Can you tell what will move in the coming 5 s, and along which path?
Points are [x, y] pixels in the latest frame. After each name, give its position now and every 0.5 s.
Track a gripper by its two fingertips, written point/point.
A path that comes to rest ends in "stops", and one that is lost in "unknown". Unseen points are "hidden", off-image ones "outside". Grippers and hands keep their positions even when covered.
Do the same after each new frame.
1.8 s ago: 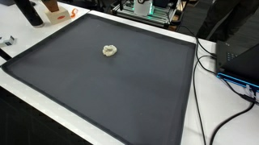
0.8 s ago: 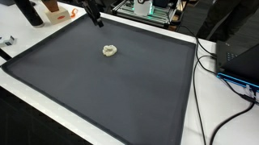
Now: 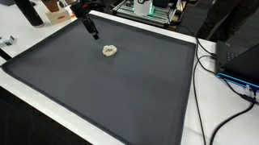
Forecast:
gripper: [97, 35]/[98, 39] [95, 38]/[95, 45] [94, 40]/[96, 49] [94, 42]/[99, 53] [93, 44]/[103, 55] [94, 45]/[107, 57] [94, 49]/[109, 60] [96, 51]/[113, 60] [100, 49]/[117, 56] [102, 46]/[120, 51] [102, 43]/[120, 46]

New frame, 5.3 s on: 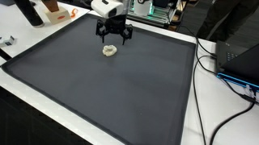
gripper: [104, 42]/[122, 44] [105, 40]/[123, 40] [104, 34]/[123, 34] [99, 27]/[119, 27] [94, 22]/[115, 23] [95, 24]/[116, 26] [103, 38]/[120, 40] [103, 45]/[119, 46] [100, 48]/[116, 49] [103, 50]/[113, 51] [107, 51]/[109, 51]

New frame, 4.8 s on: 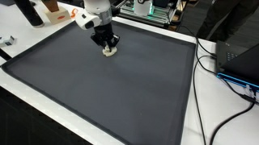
gripper: [106, 51]/[110, 51] [107, 51]/[109, 51] [106, 51]/[110, 51] [101, 49]/[114, 50] [100, 44]/[117, 46] [98, 32]/[113, 33] [96, 29]/[104, 30] [96, 30]/[100, 33] [104, 32]/[106, 37] [103, 33]/[103, 40] [101, 34]/[100, 45]

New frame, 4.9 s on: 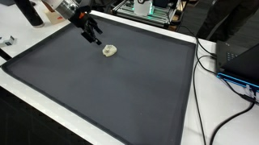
gripper: [101, 34]/[101, 44] [99, 36]/[100, 49] [94, 38]/[99, 52] [92, 39]/[100, 53] [89, 43]/[101, 56] [91, 47]/[105, 59] [94, 44]/[110, 53] [98, 41]/[115, 49] [100, 40]/[118, 46] [103, 38]/[122, 41] [103, 33]/[123, 33]

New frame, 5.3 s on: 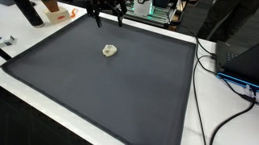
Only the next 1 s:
gripper: [101, 27]/[120, 27] [98, 17]/[117, 15] [95, 13]/[114, 13]

